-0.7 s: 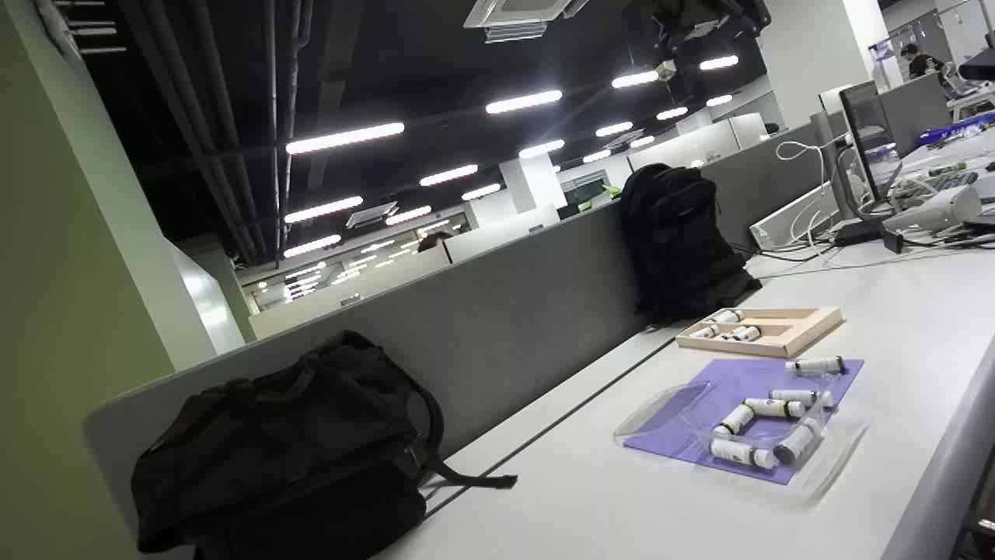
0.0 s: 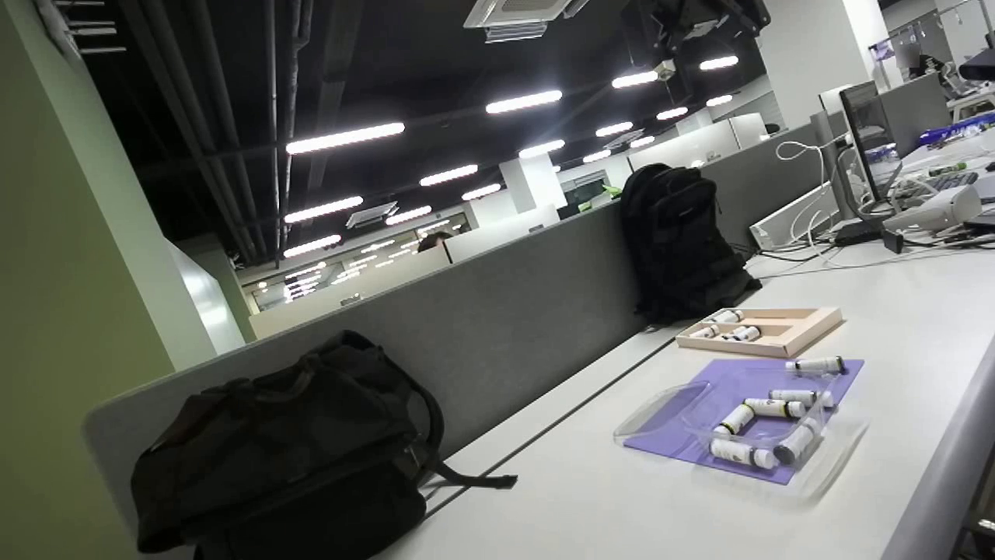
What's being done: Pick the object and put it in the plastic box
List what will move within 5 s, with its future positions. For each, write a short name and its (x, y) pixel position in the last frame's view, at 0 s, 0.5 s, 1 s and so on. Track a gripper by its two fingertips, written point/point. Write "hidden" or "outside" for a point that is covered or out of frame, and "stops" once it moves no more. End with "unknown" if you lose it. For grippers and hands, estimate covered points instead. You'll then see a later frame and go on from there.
small white bottle: (815, 366) (815, 366) (815, 366) (815, 366) (815, 366) (815, 366) (815, 366) (815, 366) (815, 366) (822, 356) (812, 339)
black robot gripper: (669, 58)/(757, 34) (683, 126)/(759, 108) (698, 195)/(761, 182) (707, 230)/(760, 214) (742, 276)/(779, 251) (792, 324)/(807, 293) (795, 341)/(807, 313) (799, 358)/(807, 332) (803, 370)/(812, 350) (817, 364)/(827, 350) (812, 348)/(818, 334)

